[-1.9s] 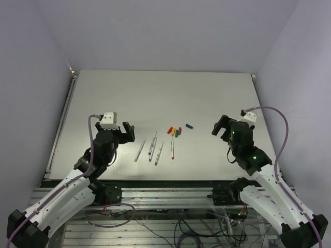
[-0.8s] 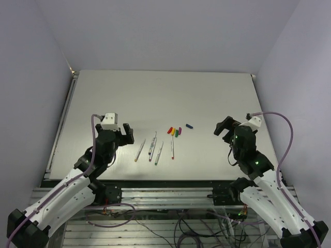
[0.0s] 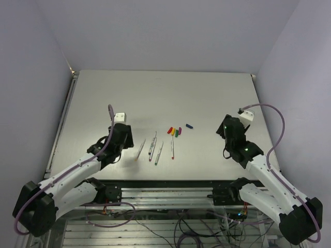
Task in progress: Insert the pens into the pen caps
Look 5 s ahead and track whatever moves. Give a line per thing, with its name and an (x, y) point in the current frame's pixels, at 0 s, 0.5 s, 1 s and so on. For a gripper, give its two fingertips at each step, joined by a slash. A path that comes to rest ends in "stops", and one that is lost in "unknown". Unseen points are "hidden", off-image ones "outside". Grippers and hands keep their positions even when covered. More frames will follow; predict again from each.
white pen with yellow end: (140, 150) (140, 150) (144, 151) (146, 151) (147, 152) (148, 152) (147, 152) (146, 153) (146, 152) (144, 152) (142, 151)
robot's left gripper: (123, 138)/(131, 138) (131, 140)/(135, 140) (135, 148)/(140, 149) (137, 149)/(142, 150) (140, 145)/(146, 147) (140, 150)/(147, 151) (141, 152)/(147, 154) (139, 155)/(146, 158) (143, 152)/(148, 155) (144, 152)/(144, 152) (142, 152)/(142, 152)
robot's right gripper: (223, 125)/(233, 129) (223, 124)/(227, 125) (224, 123)/(227, 124) (224, 124)/(226, 125) (223, 125)/(225, 126) (223, 126)/(225, 127) (222, 126)/(224, 127) (222, 127)/(224, 128) (222, 129)/(224, 129) (222, 130)/(224, 130) (218, 131)/(220, 131)

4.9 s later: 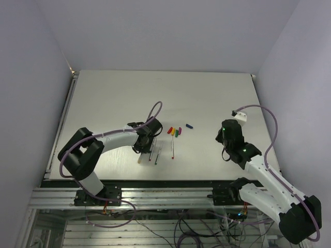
white pen with yellow end: (143, 152) (140, 148) (137, 144) (139, 145) (141, 147) (142, 148) (142, 148) (143, 148) (144, 147) (153, 142) (168, 136)
yellow pen cap: (173, 131) (173, 131) (173, 131) hidden hidden hidden hidden hidden hidden hidden (179, 111)
robot's left gripper: (143, 152)/(143, 152) (139, 138)/(139, 138) (138, 145)/(138, 145) (140, 147)/(140, 147) (142, 148)/(142, 148) (142, 149)/(142, 149) (142, 150)/(142, 150) (142, 150)/(142, 150) (142, 151)/(142, 151) (151, 144)/(151, 144) (172, 137)/(172, 137)
robot's right gripper: (219, 131)/(221, 131) (201, 128)/(201, 128) (175, 124)/(176, 123) (170, 128)/(172, 128) (170, 130)/(173, 129) (171, 130)/(174, 129) (172, 131)/(175, 131) (172, 131)/(174, 131) (172, 129)/(173, 129) (176, 115)/(177, 115) (179, 112)/(180, 112)

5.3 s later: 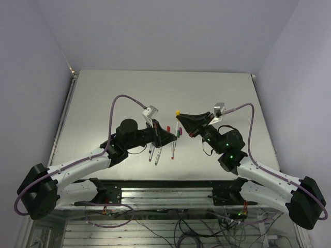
white pen with yellow end: (176, 136) (175, 135) (175, 135) (174, 135) (171, 136) (170, 135) (167, 133) (163, 130) (159, 128) (161, 130) (168, 134)
yellow pen cap: (178, 114) (177, 113) (176, 113) (175, 114) (172, 118) (168, 120) (164, 120) (160, 118) (157, 115) (158, 116) hidden
robot's left gripper: (176, 138)/(176, 138) (176, 137)/(176, 137) (176, 137)/(176, 137) (175, 136)/(175, 136) (171, 137)/(171, 137) (171, 136)/(171, 136) (166, 133)/(166, 133) (162, 133)/(162, 133) (158, 129)/(158, 129) (162, 132)/(162, 132) (168, 136)/(168, 136)
robot's right gripper: (178, 115)/(179, 114) (178, 113)/(179, 112) (178, 113)/(178, 112) (176, 114)/(176, 114) (173, 118)/(174, 117) (166, 122)/(166, 121) (163, 121)/(164, 120) (156, 122)/(157, 122) (157, 119)/(159, 118) (164, 112)/(175, 106) (160, 117)/(169, 111)

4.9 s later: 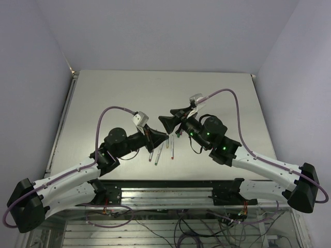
white pen with yellow end: (168, 134) (168, 133) (166, 132) (165, 130) (150, 130) (138, 123) (135, 124) (135, 126) stops
yellow pen cap: hidden hidden hidden (165, 117) (151, 118) (139, 111) (137, 113) (137, 116) (137, 117) hidden hidden
robot's left gripper: (168, 136)/(168, 136) (168, 135)/(168, 135) (167, 133)/(167, 133) (165, 131)/(165, 131) (151, 132)/(151, 132) (139, 122)/(139, 122) (135, 125)/(135, 125) (135, 127)/(138, 128) (133, 114)/(137, 115) (138, 128)/(142, 128) (144, 136)/(149, 138)
robot's right gripper: (159, 116)/(170, 110) (162, 116)/(164, 115) (159, 117)/(160, 116) (157, 117)/(167, 112) (190, 99)/(204, 99) (206, 125)/(217, 128) (204, 132)/(215, 134) (203, 130)/(216, 132) (206, 129)/(218, 131) (217, 120)/(228, 124) (207, 125)/(217, 128)

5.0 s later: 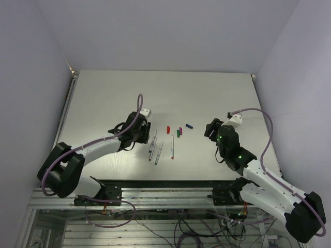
white pen with blue end: (153, 142) (151, 141) (151, 140) (152, 139) (151, 139) (151, 140) (153, 142) (153, 144) (154, 144) (165, 137) (174, 131)
blue pen cap: (189, 126) (189, 126) (189, 126) (189, 126) (189, 126) (189, 126) hidden hidden hidden (189, 113) (187, 108)
robot's left gripper: (143, 136)/(149, 137) (149, 141)/(154, 143) (150, 140)/(152, 141) (153, 140)/(153, 140) (150, 144)/(150, 144) (152, 140)/(152, 140) (154, 142)/(154, 142) (154, 144)/(154, 144) (154, 144)/(154, 144) (166, 138)/(166, 138) (175, 133)/(175, 133)
robot's right gripper: (208, 125)/(217, 128) (205, 125)/(215, 128) (205, 125)/(214, 127) (202, 122)/(211, 124) (195, 116)/(205, 117) (189, 123)/(195, 121) (186, 127)/(192, 125) (188, 125)/(189, 125) (190, 125)/(191, 125) (189, 111)/(190, 110) (188, 105)/(189, 105)

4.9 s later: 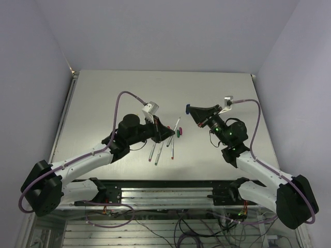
white pen with blue end: (174, 132) (175, 129) (176, 128) (176, 128) (175, 129) (174, 130) (173, 130) (172, 129) (170, 128) (167, 127) (164, 127)
blue pen cap: (188, 109) (184, 107) (183, 107) (181, 108) (180, 108) (180, 109) (179, 110) (176, 112) (171, 114) (167, 114) (164, 115)
robot's left gripper: (174, 133)/(174, 133) (177, 129)/(177, 129) (176, 129)/(176, 129) (176, 130)/(176, 130) (175, 130)/(175, 130) (174, 132)/(174, 132) (173, 131)/(173, 131) (171, 129)/(171, 129) (170, 127)/(170, 127) (167, 125)/(167, 125) (163, 126)/(163, 126)
robot's right gripper: (188, 107)/(189, 107) (183, 106)/(183, 105) (183, 105)/(184, 104) (182, 106)/(182, 106) (181, 106)/(182, 106) (180, 107)/(181, 106) (180, 108)/(180, 107) (176, 111)/(176, 110) (172, 113)/(172, 113) (167, 113)/(167, 113) (162, 115)/(163, 115)

